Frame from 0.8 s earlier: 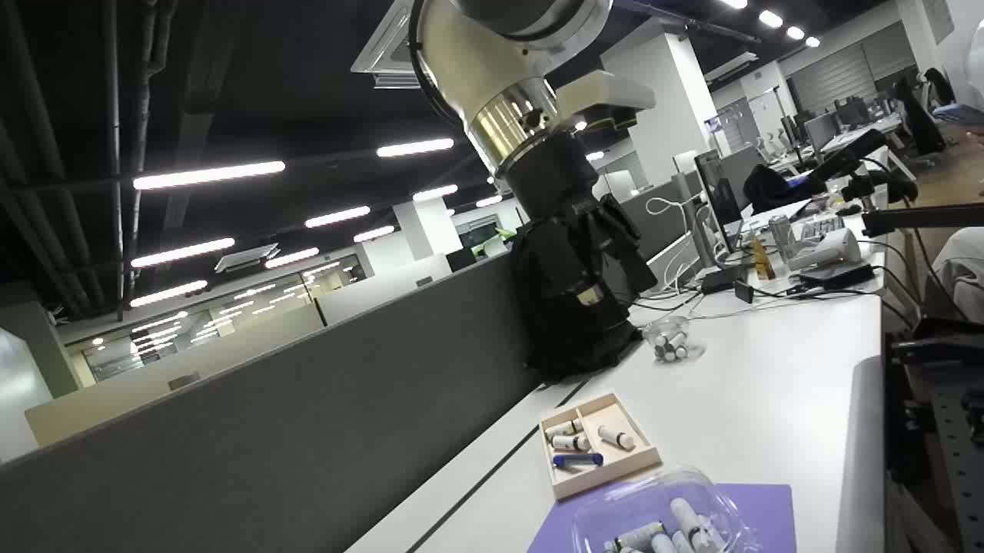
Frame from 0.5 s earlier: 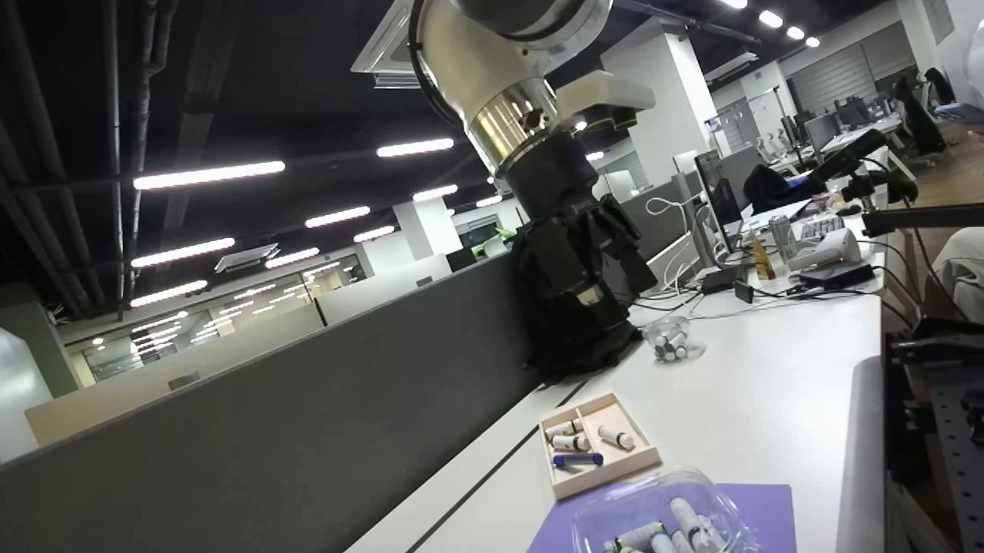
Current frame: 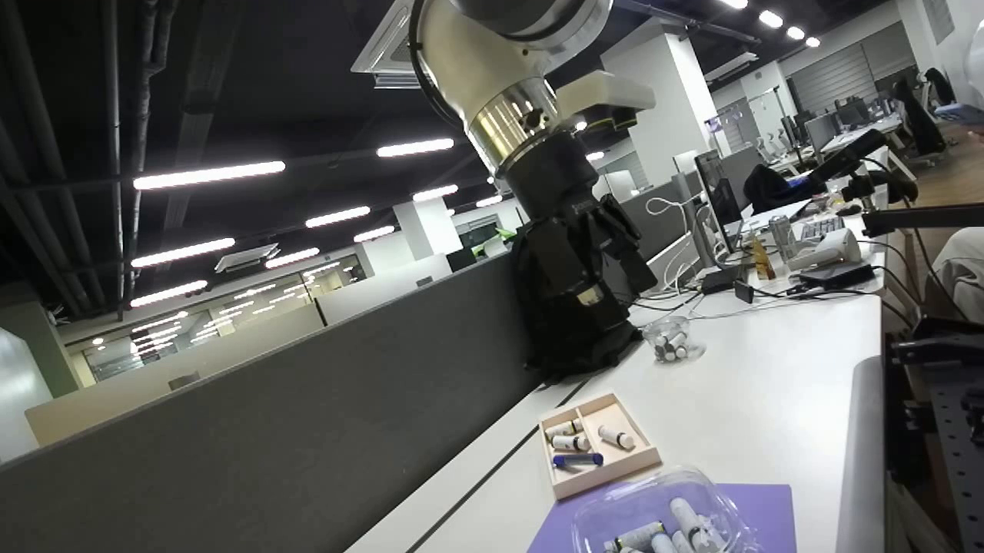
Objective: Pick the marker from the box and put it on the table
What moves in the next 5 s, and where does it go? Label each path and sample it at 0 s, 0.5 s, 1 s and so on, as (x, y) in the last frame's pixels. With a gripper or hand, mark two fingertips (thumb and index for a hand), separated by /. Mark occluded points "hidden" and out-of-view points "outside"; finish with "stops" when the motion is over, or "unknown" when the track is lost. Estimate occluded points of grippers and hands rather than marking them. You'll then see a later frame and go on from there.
black two-finger gripper: (589, 355)/(638, 333) (562, 363)/(617, 343) (546, 373)/(606, 352) (543, 382)/(604, 357) (540, 389)/(599, 363) (539, 401)/(593, 374) (543, 434)/(591, 406) (547, 463)/(590, 433) (554, 472)/(594, 441) (569, 470)/(594, 454) (576, 466)/(592, 457)
human hand: outside (949, 180)/(953, 192) (941, 210)/(941, 221) (944, 180)/(942, 189) (949, 141)/(945, 149) (947, 149)/(939, 155) (952, 163)/(946, 170) (959, 173)/(954, 181) (972, 171)/(968, 177) (975, 170)/(972, 177) outside

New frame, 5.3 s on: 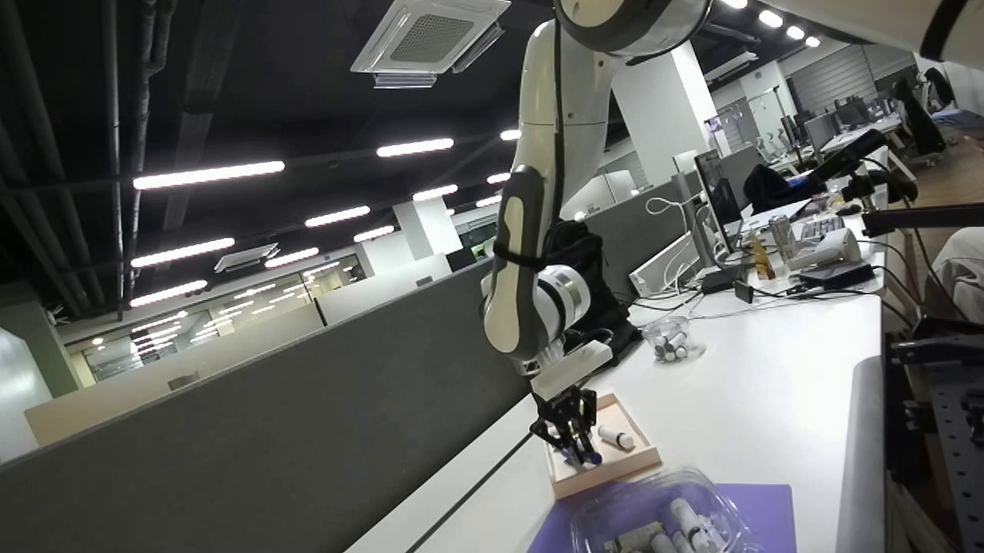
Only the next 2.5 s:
blue-capped marker: (580, 459) (576, 458) (570, 479) (583, 495) (597, 503) (598, 505)
black two-finger gripper: (580, 464)/(590, 458) (576, 464)/(585, 456) (573, 488)/(580, 479) (587, 502)/(594, 491) (603, 500)/(614, 477) (618, 482)/(630, 447)

